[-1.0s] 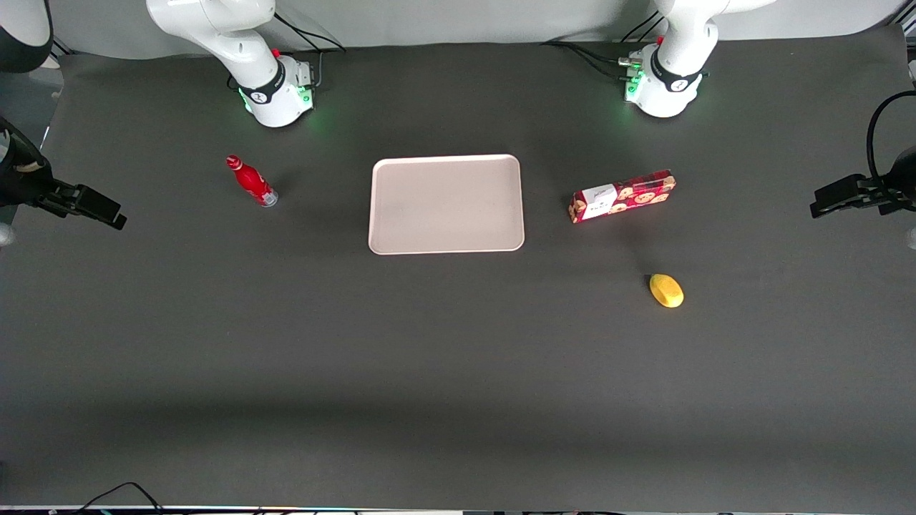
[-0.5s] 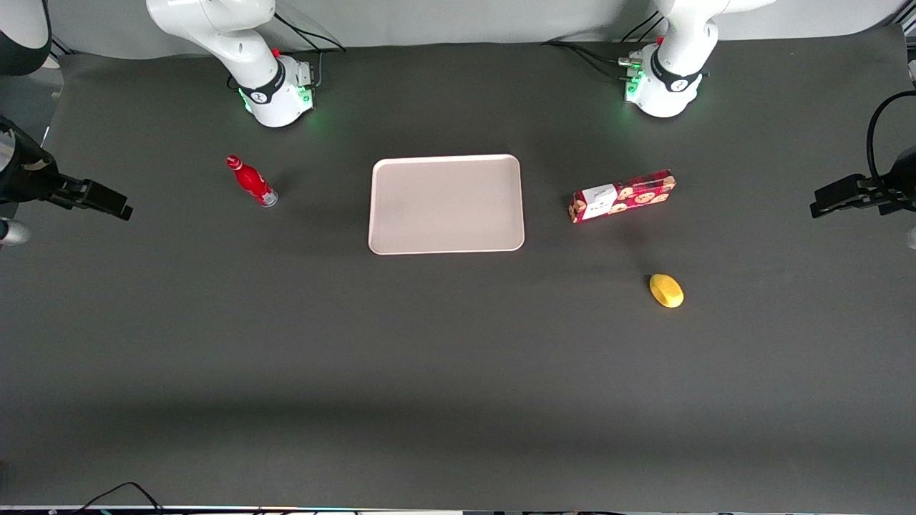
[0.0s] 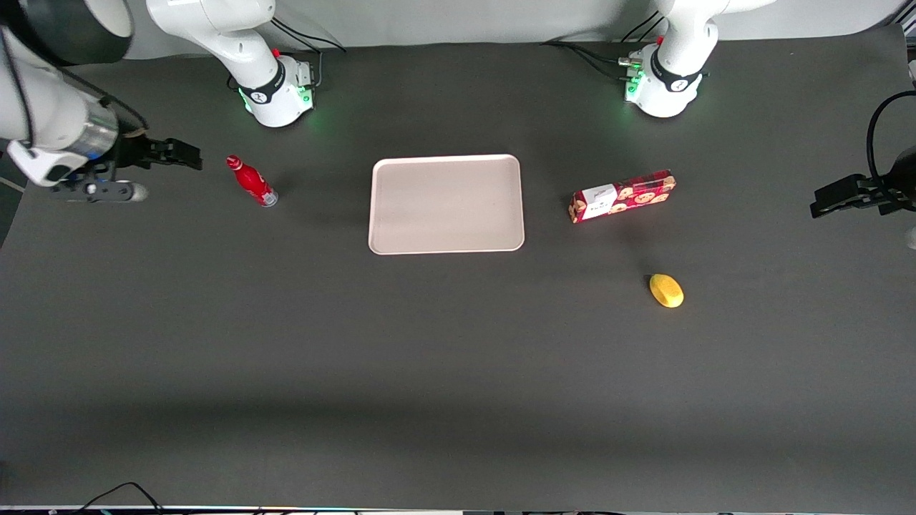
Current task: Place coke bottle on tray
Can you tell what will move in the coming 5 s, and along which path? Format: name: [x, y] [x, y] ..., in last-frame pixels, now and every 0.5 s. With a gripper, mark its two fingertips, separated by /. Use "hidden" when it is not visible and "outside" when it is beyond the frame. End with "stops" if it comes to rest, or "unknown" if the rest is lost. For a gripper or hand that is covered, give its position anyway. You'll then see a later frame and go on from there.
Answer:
red coke bottle: [252, 182] [252, 182] [252, 182] [253, 182] [255, 182] [242, 180] [216, 170] [271, 173] [372, 177] [388, 206] [394, 205]
gripper: [151, 165]/[199, 166] [208, 164]/[247, 164] [219, 166]/[256, 166] [225, 165]/[258, 165] [236, 166]/[249, 166] [217, 164]/[231, 164] [185, 147]/[201, 147] [240, 146]/[256, 148] [350, 151]/[365, 155] [376, 187]/[389, 191] [382, 189]/[397, 194]

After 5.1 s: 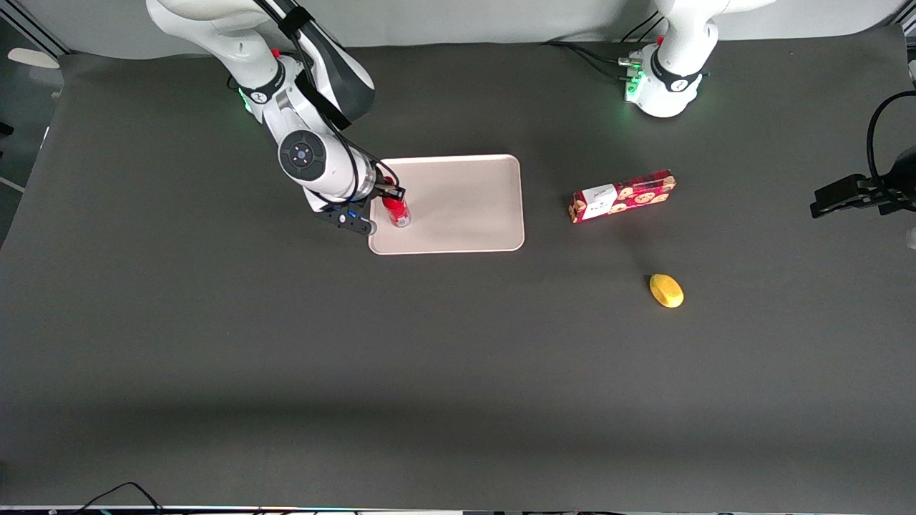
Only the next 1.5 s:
gripper: [380, 188]/[398, 194] [352, 173]/[392, 185] [241, 174]/[292, 185] [111, 192]/[163, 199]

